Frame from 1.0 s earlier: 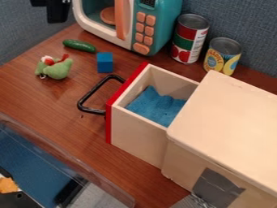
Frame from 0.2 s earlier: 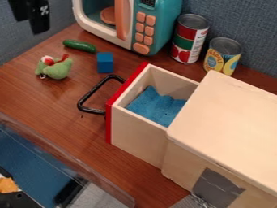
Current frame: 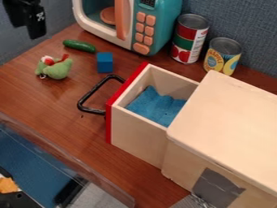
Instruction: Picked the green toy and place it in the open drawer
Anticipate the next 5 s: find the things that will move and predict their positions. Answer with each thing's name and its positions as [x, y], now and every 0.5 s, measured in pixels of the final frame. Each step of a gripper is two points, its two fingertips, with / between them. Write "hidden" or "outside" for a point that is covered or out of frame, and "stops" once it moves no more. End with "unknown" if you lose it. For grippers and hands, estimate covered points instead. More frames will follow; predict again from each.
green plush toy: [55, 68] [55, 68] [55, 68] [53, 67] [52, 57] [53, 30] [77, 19] [140, 50] [147, 69] [154, 88] [161, 107]
black robot gripper: [19, 26]/[38, 38] [20, 40]/[40, 52] [32, 53]/[52, 64] [36, 60]/[55, 70] [35, 52]/[49, 58] [33, 26]/[44, 30] [52, 17]/[63, 19] [112, 44]/[125, 48] [107, 46]/[122, 53] [101, 49]/[119, 58] [96, 52]/[116, 63]

